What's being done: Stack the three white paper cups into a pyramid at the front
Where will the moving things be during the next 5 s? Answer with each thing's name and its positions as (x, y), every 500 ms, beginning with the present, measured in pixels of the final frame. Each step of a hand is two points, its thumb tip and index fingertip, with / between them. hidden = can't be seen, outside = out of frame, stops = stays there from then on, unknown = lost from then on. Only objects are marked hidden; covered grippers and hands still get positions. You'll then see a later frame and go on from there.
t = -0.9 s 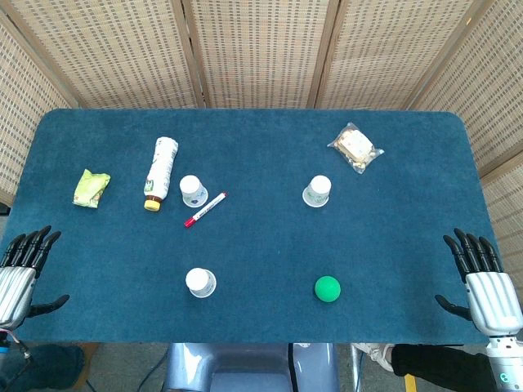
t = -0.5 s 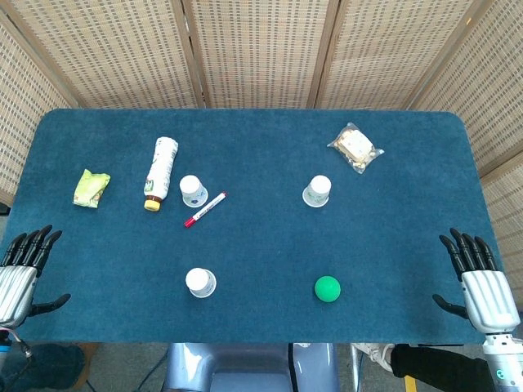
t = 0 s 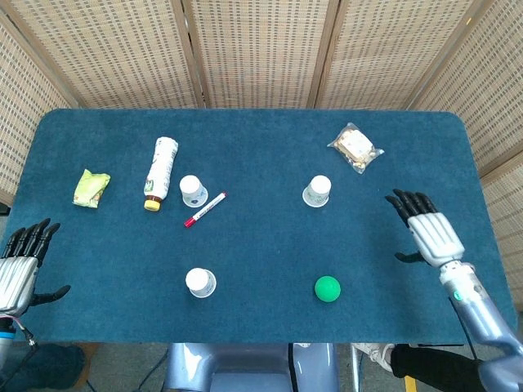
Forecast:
white paper cup: (317, 191) (317, 191) (317, 191) (315, 194) (287, 229) (265, 263) (246, 285) (234, 286) stops
left robot hand: (70, 287)/(60, 224) (66, 277)/(53, 216) (65, 275)/(53, 215) (65, 276)/(51, 216) (69, 280)/(57, 219) (71, 283)/(61, 221) (73, 285)/(64, 224) (73, 285)/(65, 224) (74, 284)/(66, 223) (77, 281)/(72, 220) (110, 255)/(114, 196)
right robot hand: (395, 255)/(386, 197) (329, 201)/(312, 150) (316, 203)/(301, 166) (315, 204)/(306, 181) (292, 240)/(277, 217) (272, 275)/(253, 256) (254, 298)/(230, 280) (242, 298)/(211, 275) (251, 289)/(202, 255) (304, 255)/(261, 210) (375, 248)/(355, 194)

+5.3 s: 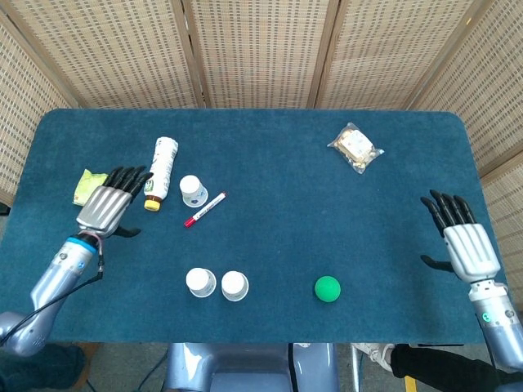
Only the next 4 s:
white paper cup: (194, 191) (194, 191) (196, 190) (202, 199) (197, 236) (195, 275) (211, 282) stops
left robot hand: (141, 230)/(153, 174) (174, 211)/(191, 163) (187, 203)/(201, 166) (191, 210)/(205, 182) (185, 247)/(205, 221) (183, 286)/(206, 261) (198, 292)/(226, 266) (187, 279)/(220, 243) (150, 247)/(177, 191)
right robot hand: (422, 257)/(421, 198) (426, 276)/(426, 218) (428, 279)/(427, 222) (424, 279)/(423, 223) (421, 281)/(419, 224) (421, 282)/(418, 225) (424, 280)/(422, 223) (423, 280)/(422, 223) (420, 283)/(419, 225)

